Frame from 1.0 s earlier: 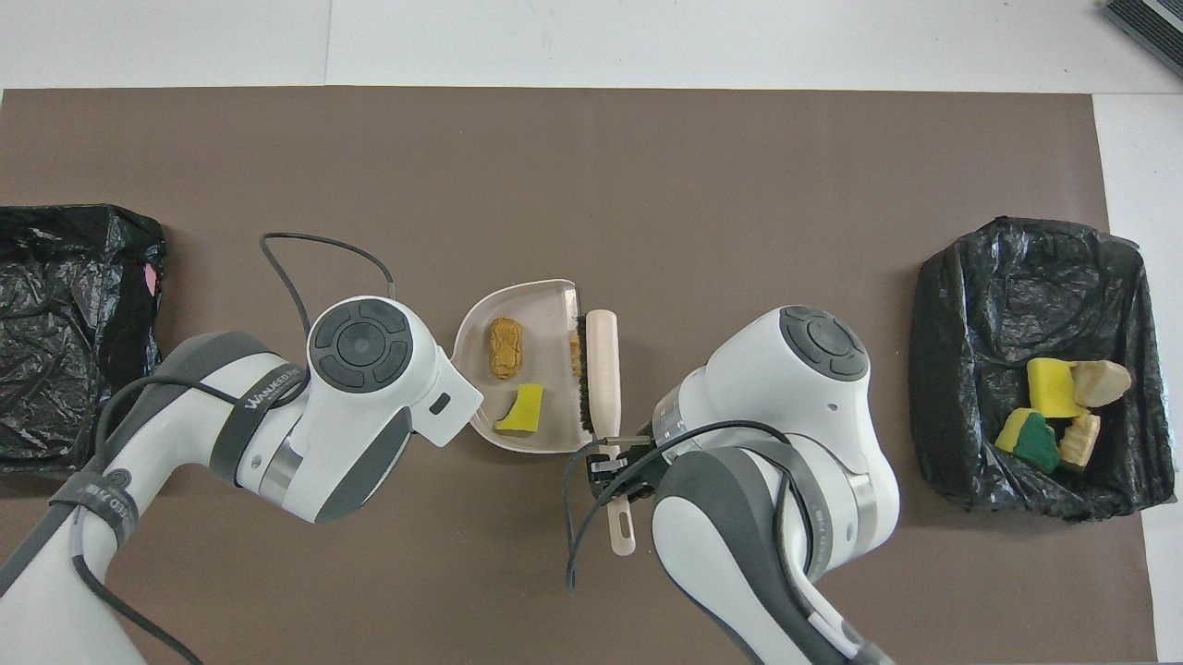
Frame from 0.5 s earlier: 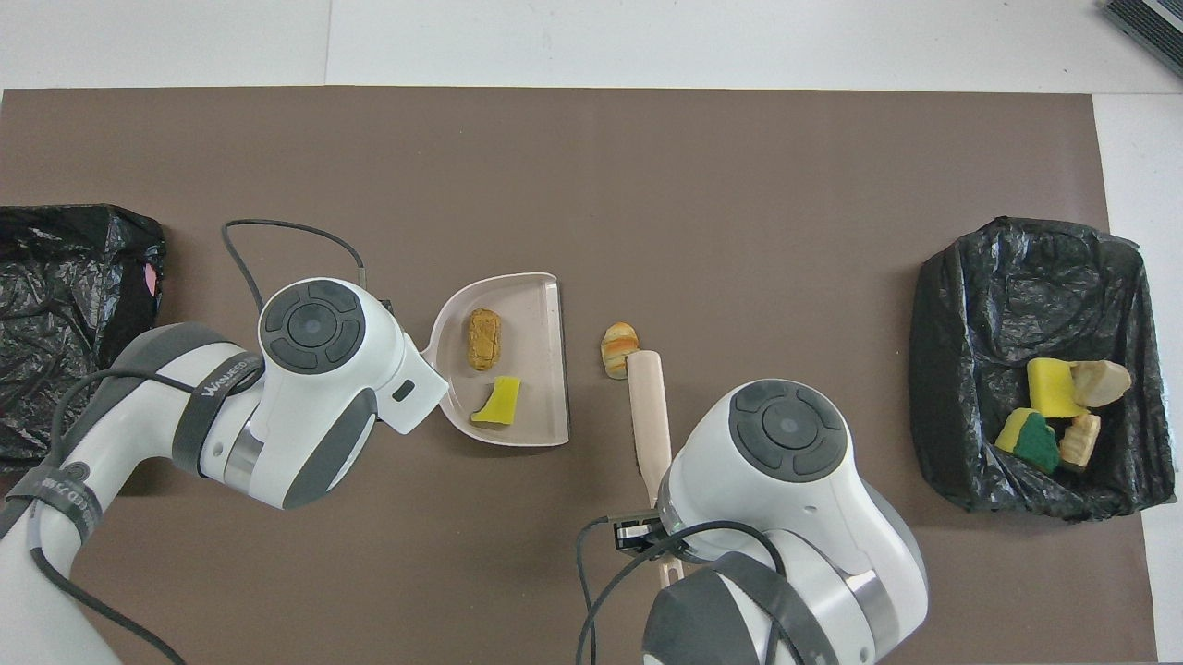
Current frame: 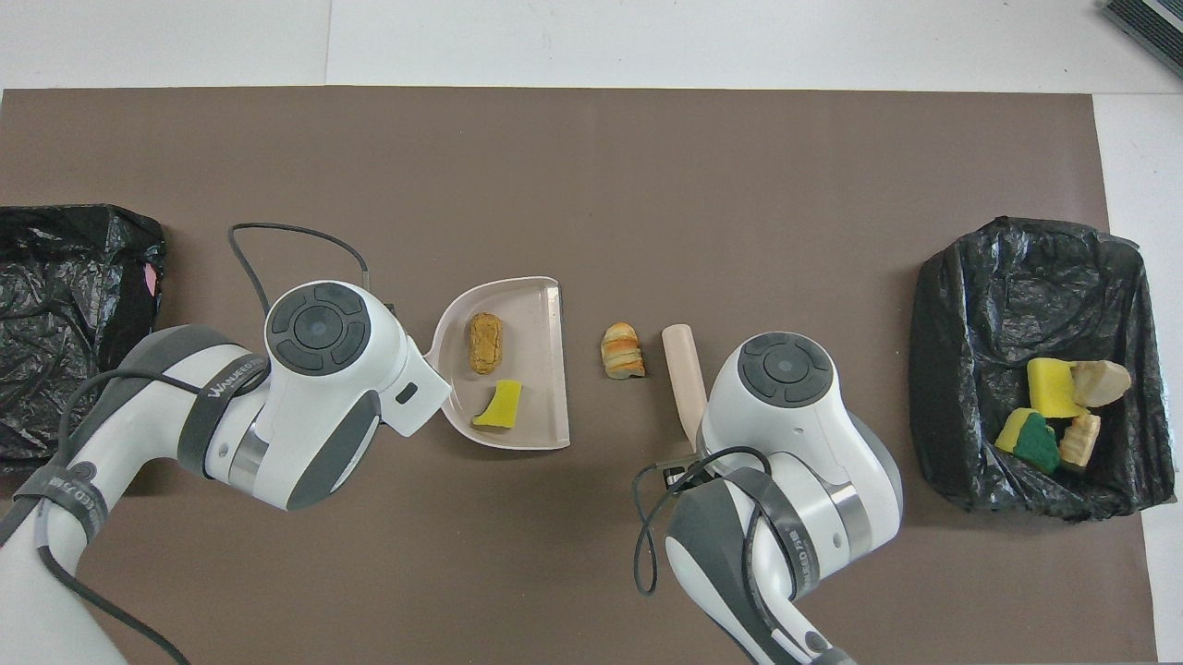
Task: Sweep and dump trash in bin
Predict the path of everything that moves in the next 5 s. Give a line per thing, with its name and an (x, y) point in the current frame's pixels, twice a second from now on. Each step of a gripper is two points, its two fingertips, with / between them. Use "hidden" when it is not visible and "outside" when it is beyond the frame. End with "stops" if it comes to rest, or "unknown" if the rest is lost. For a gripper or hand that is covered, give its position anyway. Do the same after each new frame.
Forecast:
beige dustpan: (475, 364) (473, 366) (473, 366) (473, 366) (449, 368) (281, 336) (87, 319) hidden hidden hidden (4, 275)
beige hand brush: (702, 436) (571, 462) (527, 473) (527, 473) (593, 532) (590, 567) stops
brown bread piece: (486, 342) (484, 345) (484, 345) (484, 345) (466, 345) (299, 314) (91, 300) hidden (2, 299) (0, 299) hidden
yellow sponge piece: (499, 405) (499, 408) (499, 408) (499, 408) (477, 410) (320, 393) (118, 388) hidden hidden hidden hidden
striped croissant piece: (621, 349) (572, 341) (553, 347) (543, 342) (521, 342) (360, 308) (147, 294) hidden (31, 344) stops
robot's left gripper: (395, 379)/(394, 356) (396, 387)/(395, 364) (397, 388)/(396, 365) (397, 388)/(396, 365) (371, 379)/(371, 356) (196, 357)/(196, 331) outside outside outside outside outside
robot's right gripper: (724, 490)/(705, 493) (590, 528)/(571, 531) (530, 547)/(509, 548) (537, 549)/(515, 549) (602, 619)/(578, 617) (604, 654)/(582, 654) (603, 624)/(583, 624) (604, 625)/(584, 625) (608, 621)/(568, 623) (604, 547)/(529, 545) (697, 431)/(618, 420)

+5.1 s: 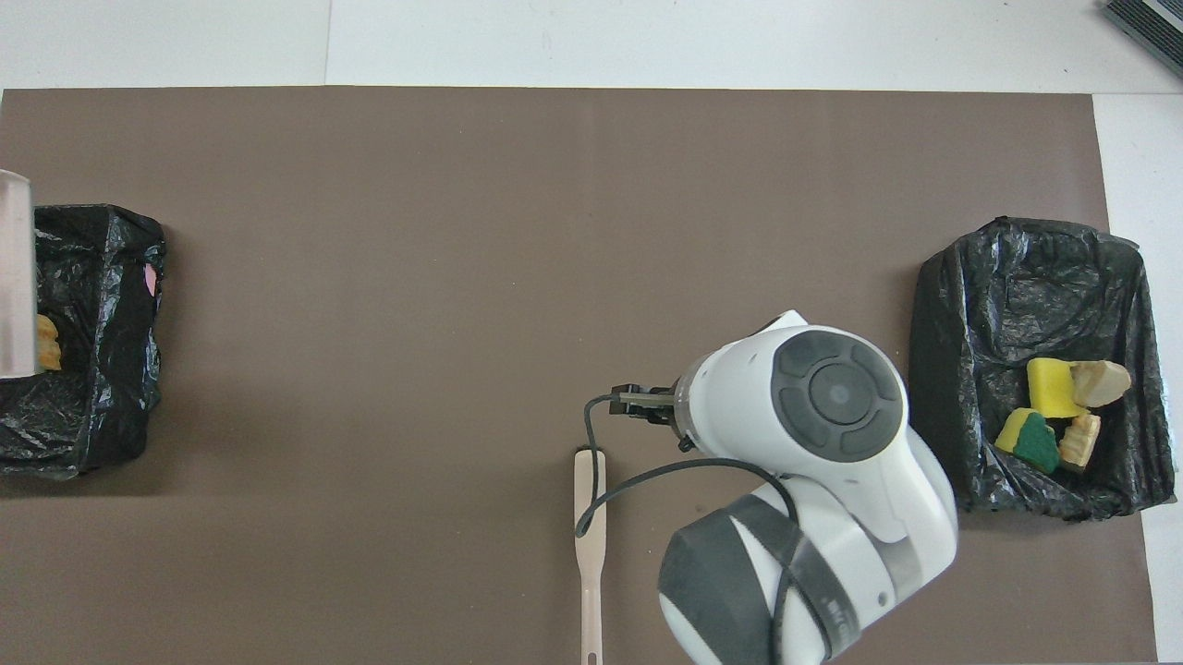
beige dustpan: (4, 275) (220, 257) (386, 255) (512, 251) (545, 248) (566, 259) stops
robot's left gripper: outside (94, 302)/(84, 278) (349, 324)/(327, 313) (498, 311)/(474, 308) (565, 303)/(542, 305) (585, 310)/(559, 311) (562, 284)/(489, 292) (376, 335)/(283, 334) (145, 350)/(29, 346) (69, 330)/outside (53, 339)/outside
robot's right gripper: (715, 417)/(635, 406) (860, 351)/(773, 342) (1067, 349)/(967, 336) outside/(1102, 356) outside/(1120, 358) stops

